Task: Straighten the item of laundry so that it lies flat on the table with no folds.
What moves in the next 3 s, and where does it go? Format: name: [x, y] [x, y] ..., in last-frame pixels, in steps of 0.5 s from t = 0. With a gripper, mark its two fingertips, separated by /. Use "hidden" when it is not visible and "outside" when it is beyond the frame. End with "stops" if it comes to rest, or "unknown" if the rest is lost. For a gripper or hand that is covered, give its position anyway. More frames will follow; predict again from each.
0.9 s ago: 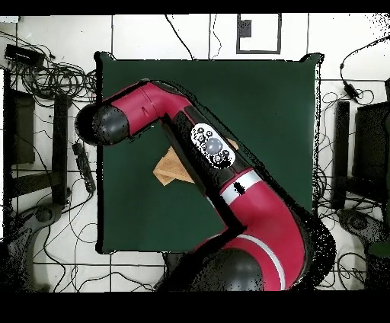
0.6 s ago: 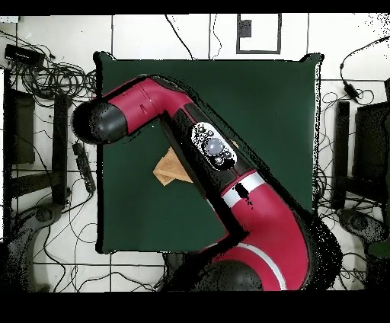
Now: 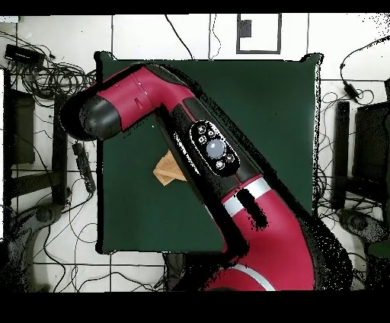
gripper: [110, 122]/[110, 108] [106, 113]/[106, 98] [95, 100]/[93, 85] [87, 91]/[84, 76] [86, 90]/[83, 75] [89, 93]/[86, 79] [90, 96]/[88, 81]

